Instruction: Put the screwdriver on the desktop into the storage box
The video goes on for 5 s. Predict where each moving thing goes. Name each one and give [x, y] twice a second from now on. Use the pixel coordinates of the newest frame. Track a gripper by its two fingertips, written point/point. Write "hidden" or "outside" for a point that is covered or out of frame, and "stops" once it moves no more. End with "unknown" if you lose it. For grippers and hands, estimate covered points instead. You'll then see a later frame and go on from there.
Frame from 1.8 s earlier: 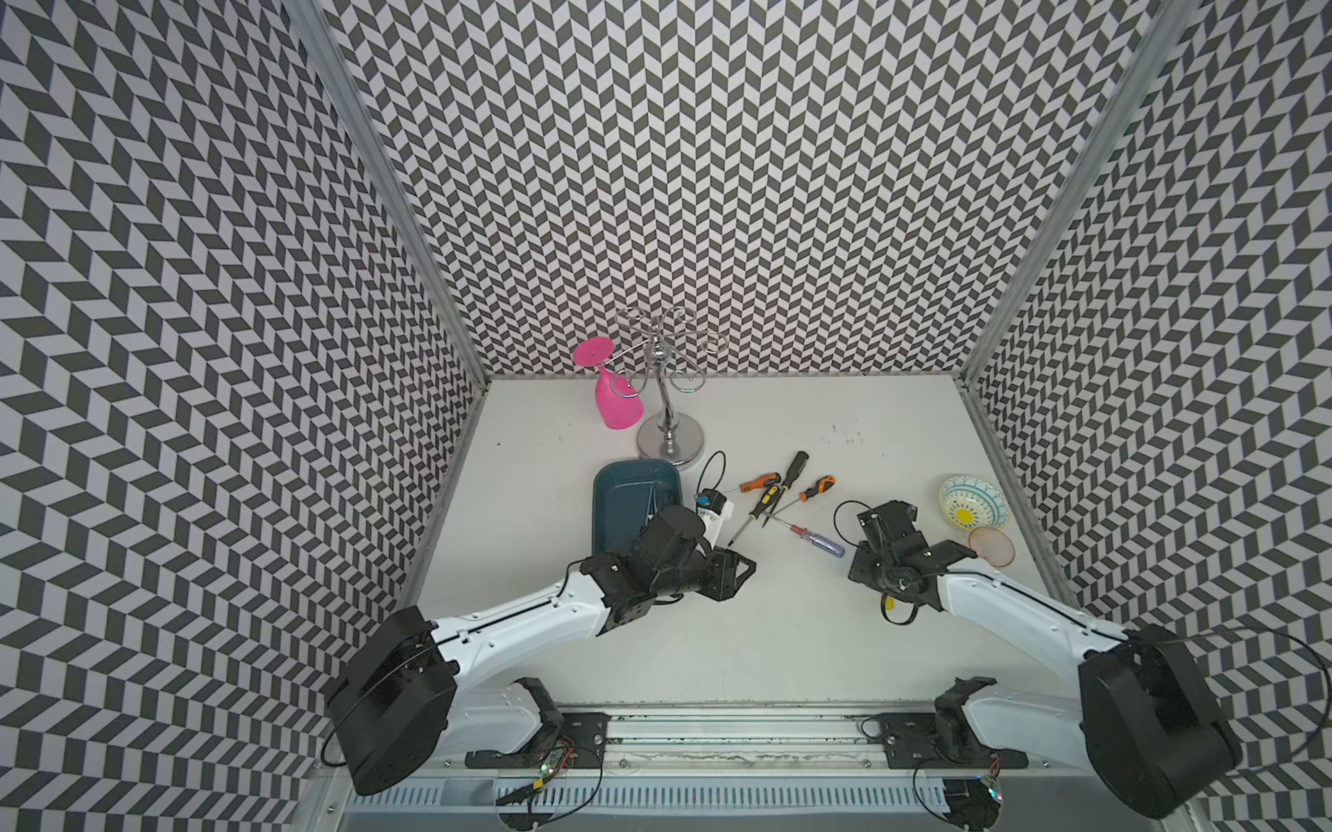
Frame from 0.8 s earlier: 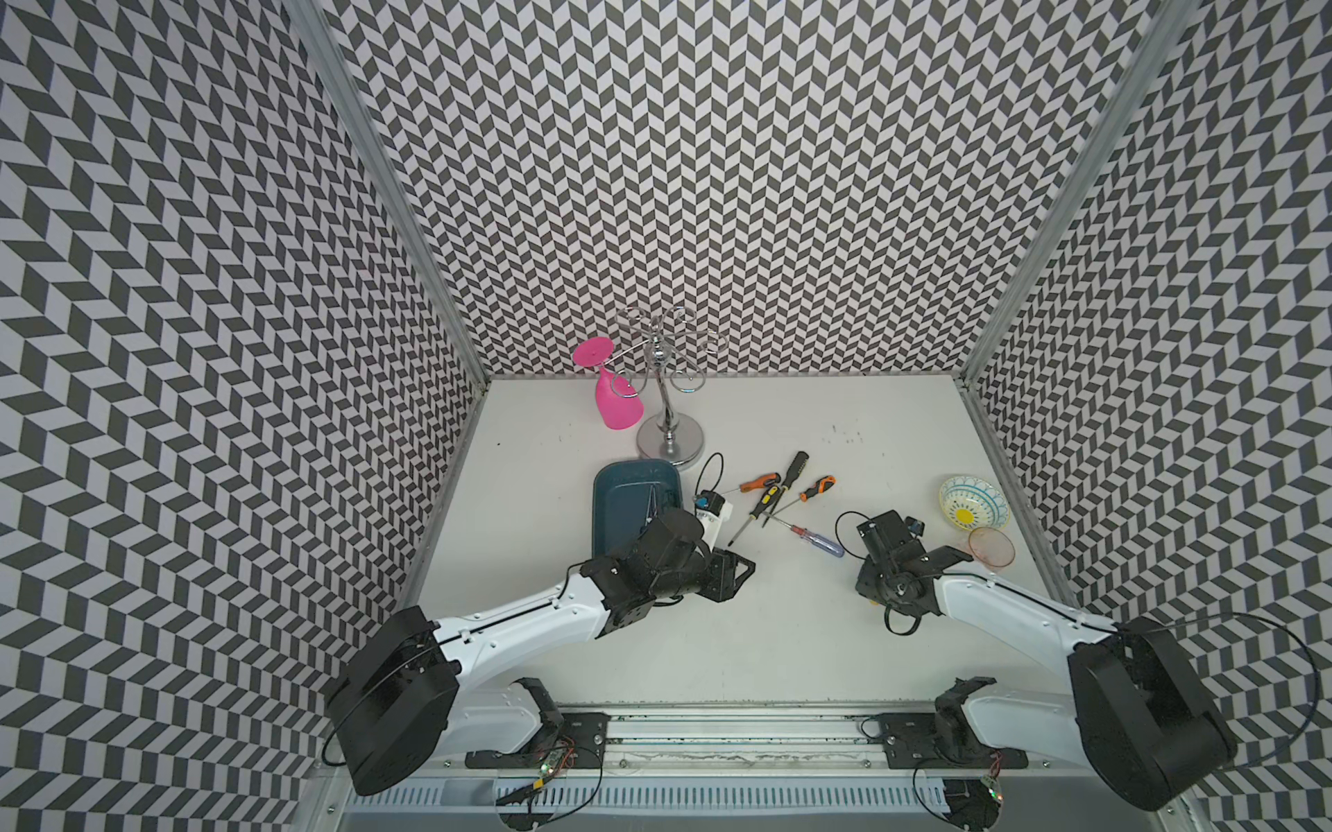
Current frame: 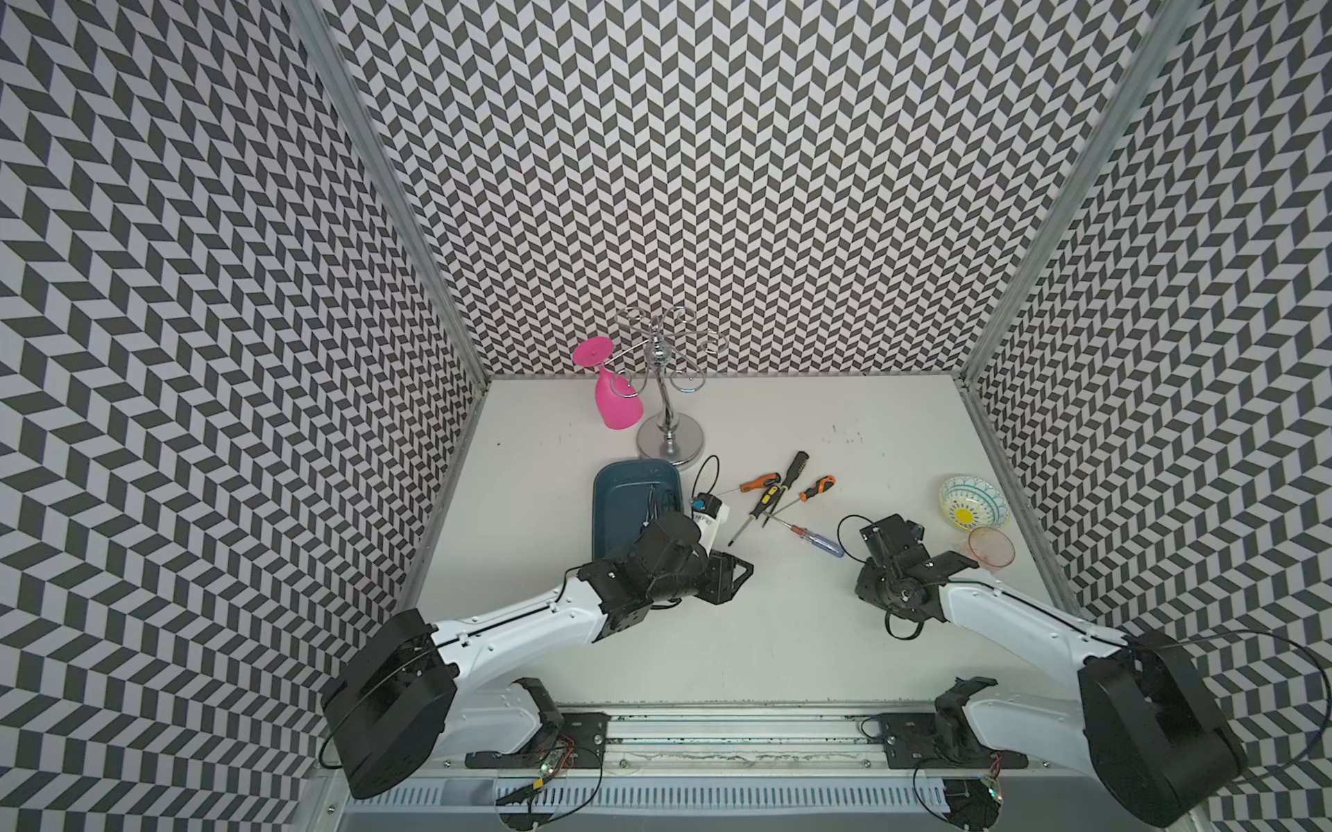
yellow-handled screwdriver: hidden hidden [855, 536] [793, 528] [770, 530] [765, 532] [764, 537] [766, 537] [712, 529] [654, 536] [634, 533]
robot's left gripper: [734, 564]/[753, 570] [733, 563]/[752, 569] [728, 549]/[750, 555] [729, 536]/[751, 543] [743, 537]/[759, 548] [760, 546]/[771, 556] [770, 550]/[776, 555] [774, 551]/[777, 554] [715, 527]/[720, 528] [656, 523]/[663, 523] [629, 525]/[637, 525]
robot's right gripper: [867, 587]/[885, 596] [867, 587]/[877, 592] [848, 559]/[857, 562] [792, 553]/[798, 551] [771, 565]/[775, 560] [766, 569]/[770, 564] [764, 573]/[767, 568] [763, 573]/[770, 564] [776, 568]/[791, 558] [773, 571]/[791, 563] [775, 577]/[794, 569]

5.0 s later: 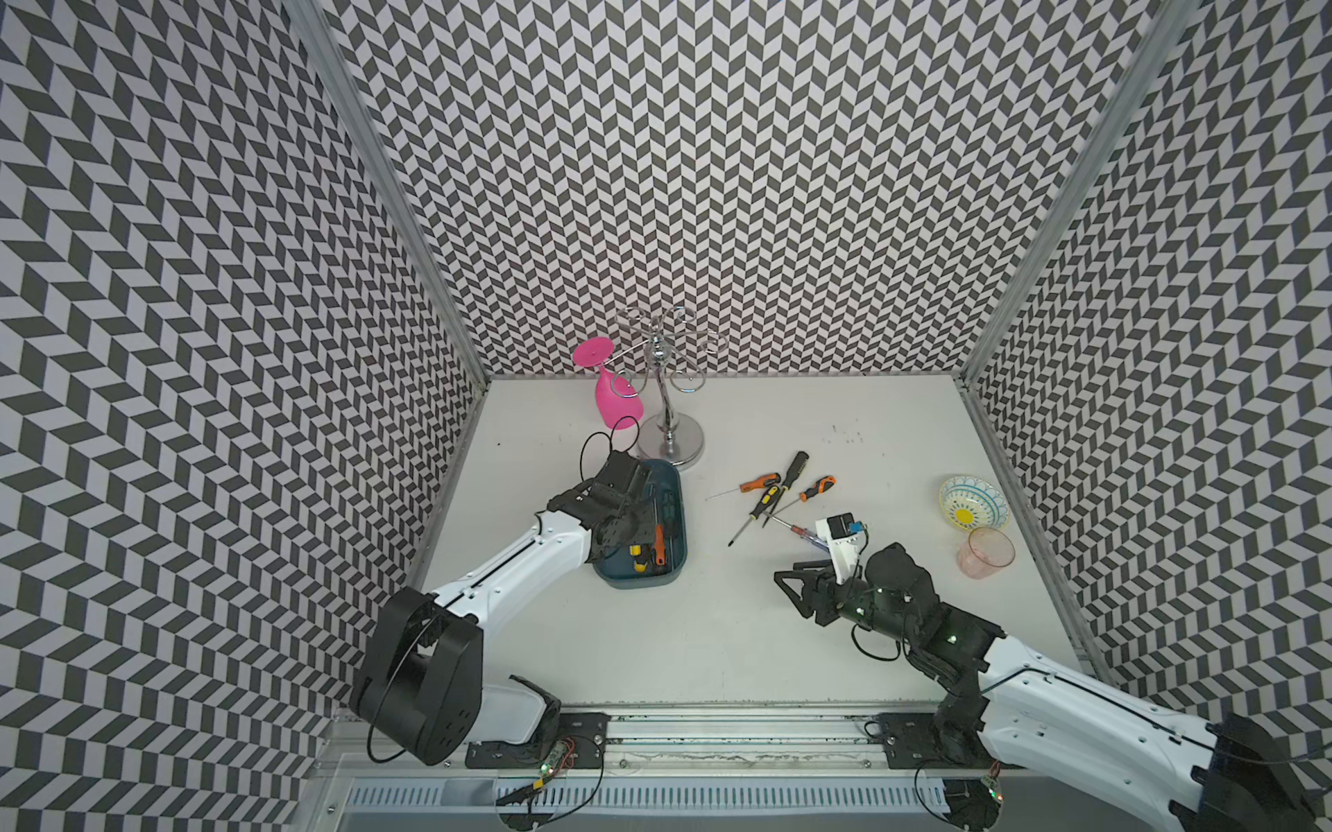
robot's left gripper: [631, 525]/[638, 525] [623, 537]/[630, 536] [624, 538]/[631, 538] [622, 539]/[637, 539] [624, 535]/[641, 535] [634, 508]/[654, 507] [661, 538]/[679, 539] [684, 549]/[700, 553] stops
robot's right gripper: [775, 576]/[793, 568] [778, 577]/[797, 570] [781, 579]/[800, 572] [781, 579]/[800, 572] [782, 577]/[803, 571] [784, 548]/[807, 545] [781, 530]/[806, 529] [780, 518]/[806, 517] [794, 515]/[841, 518] [799, 540]/[834, 541] [801, 556]/[824, 556]

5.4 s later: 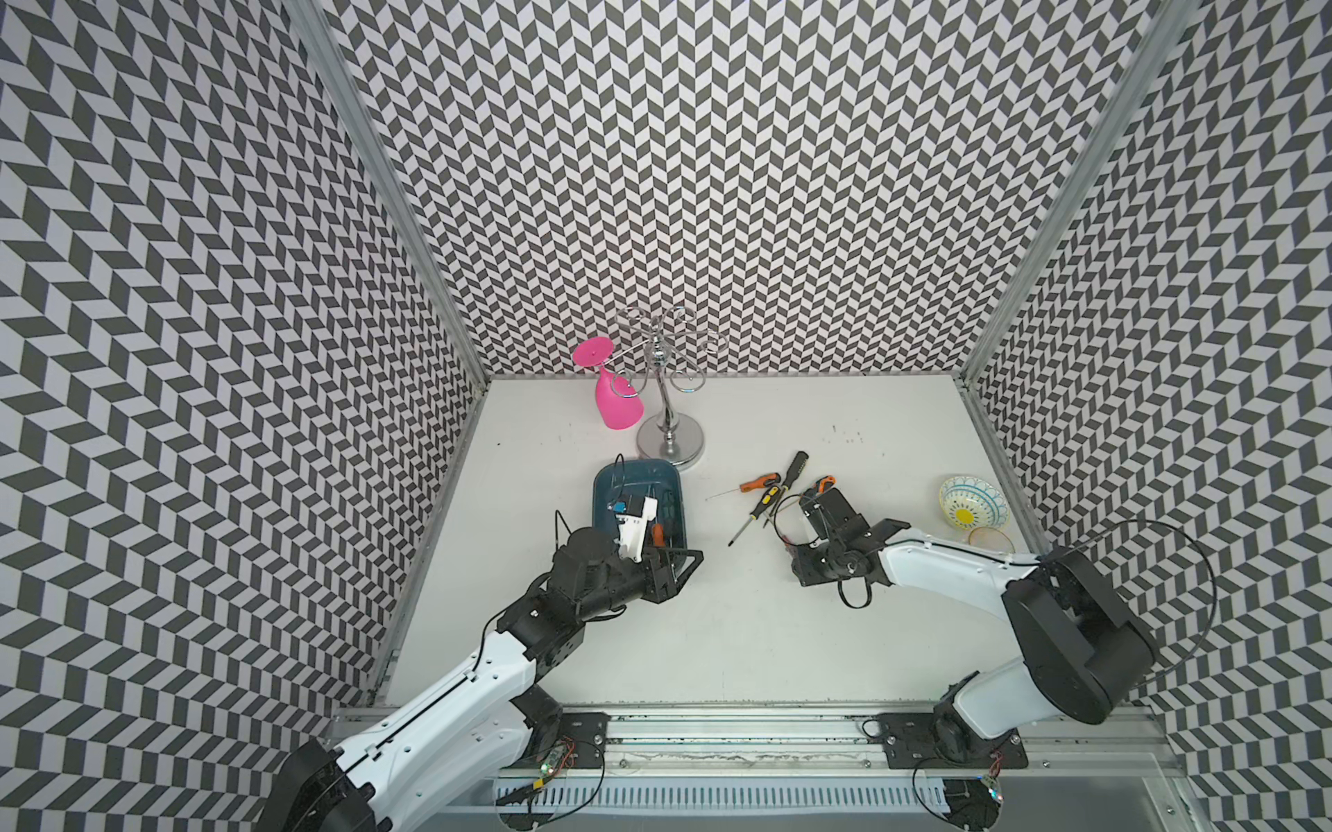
blue and red screwdriver: [797, 549] [791, 553] [790, 555] [789, 556] [787, 557] [770, 545] [764, 539] [762, 539] [764, 539] [772, 541] [745, 537]
robot's left gripper: [686, 554]/[702, 556] [686, 553]/[703, 556] [688, 555]/[704, 558] [688, 556]/[705, 558] [690, 555]/[707, 557] [700, 548]/[716, 551] [722, 544]/[739, 551] [751, 542]/[768, 550] [766, 546]/[775, 551] [774, 548]/[780, 551] [747, 541]/[754, 543]
robot's right gripper: [792, 569]/[812, 566] [789, 578]/[805, 574] [790, 581]/[805, 577] [790, 583]/[802, 580] [784, 579]/[795, 576] [770, 570]/[779, 567] [763, 570]/[769, 566] [764, 577]/[768, 572] [765, 577]/[769, 572] [763, 577]/[771, 569] [771, 570]/[788, 559]

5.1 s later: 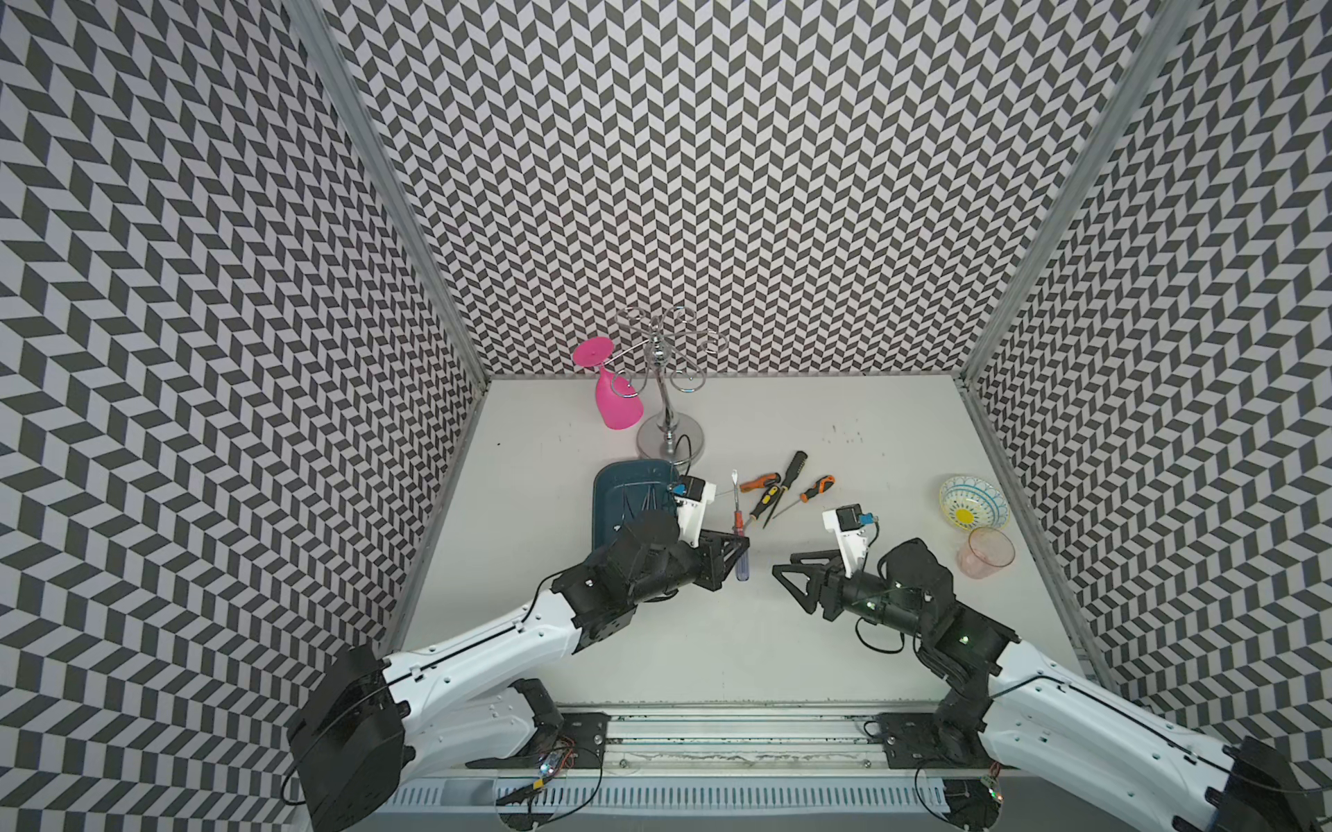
blue and red screwdriver: [741, 537] [660, 524] hidden [639, 543] [641, 545] [641, 545] [641, 545] [641, 545] [641, 545] hidden hidden
robot's left gripper: [739, 538]/[746, 540] [659, 528]/[668, 527] [624, 533]/[633, 533] [616, 537]/[625, 537] [615, 543]/[624, 543] [611, 541]/[630, 541] [617, 529]/[637, 528] [627, 530]/[650, 528] [653, 538]/[675, 539] [673, 543]/[694, 546] [689, 549]/[710, 553]
robot's right gripper: [773, 570]/[790, 560] [774, 579]/[793, 570] [776, 587]/[795, 578] [776, 590]/[796, 582] [780, 595]/[799, 587] [780, 597]/[799, 589] [779, 595]/[799, 587] [779, 564]/[804, 560] [783, 534]/[810, 537] [785, 520]/[811, 524] [794, 492]/[816, 498]

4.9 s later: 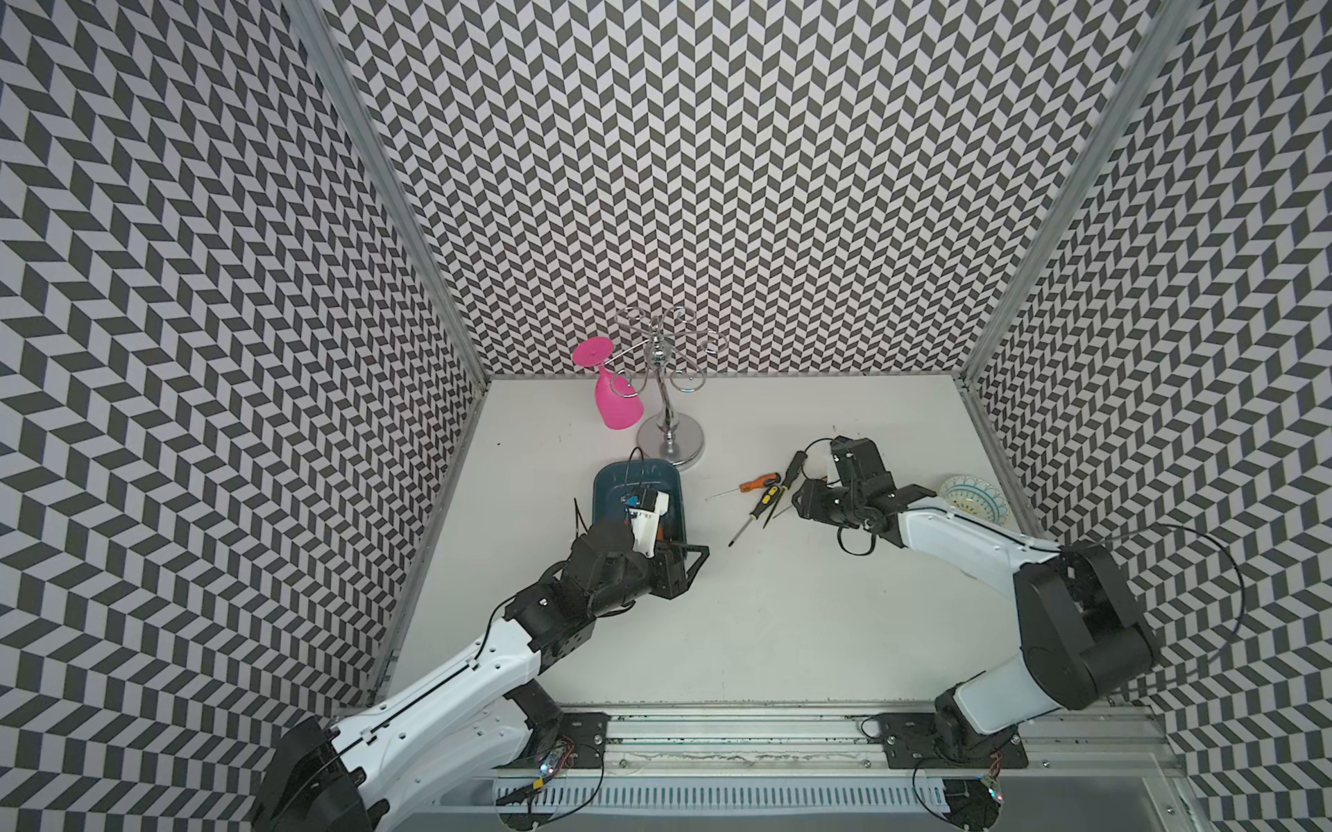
orange and black screwdriver: [810, 493] [810, 493] [810, 494] [811, 494] [818, 503] [820, 515] [811, 524] [792, 534] [776, 544] stops
robot's left gripper: [687, 548]/[708, 552] [686, 553]/[707, 558] [682, 556]/[703, 561] [681, 558]/[702, 562] [684, 558]/[705, 562] [691, 554]/[711, 557] [709, 525]/[733, 528] [737, 516]/[757, 522] [759, 521]/[774, 527] stops
robot's right gripper: [794, 498]/[816, 504] [798, 485]/[820, 491] [801, 490]/[818, 495] [808, 485]/[822, 489] [814, 494]/[824, 497] [818, 517]/[828, 519] [795, 519]/[802, 518] [776, 535]/[781, 531] [767, 543]/[770, 537] stops

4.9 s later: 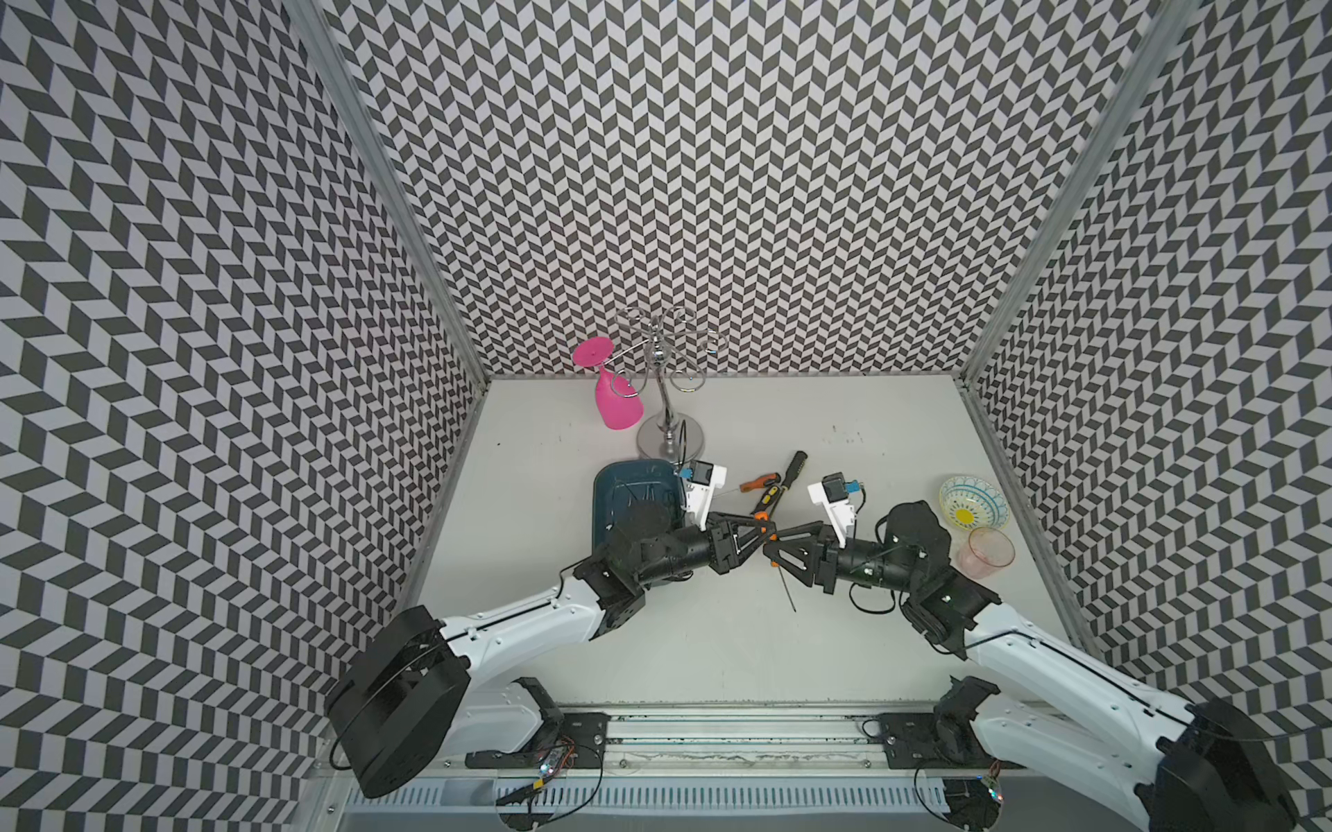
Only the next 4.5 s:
orange and black screwdriver: [772, 549] [766, 547] [767, 544] [768, 541] [768, 539] [766, 541] [740, 520] [704, 497] hidden hidden
robot's left gripper: [768, 525]/[775, 528] [761, 522]/[769, 525] [760, 522]/[770, 526] [760, 531]/[770, 534] [765, 531]/[771, 533] [768, 536]/[777, 539] [767, 535]/[773, 537] [699, 487]/[708, 487] [635, 501]/[646, 500] [611, 512]/[622, 513]
robot's right gripper: [763, 550]/[769, 539] [757, 565]/[764, 553] [761, 560]/[764, 555] [761, 556]/[764, 551] [759, 554]/[762, 550] [757, 556]/[760, 551] [754, 559]/[762, 548] [768, 564]/[783, 552] [772, 566]/[789, 555] [775, 569]/[792, 558]

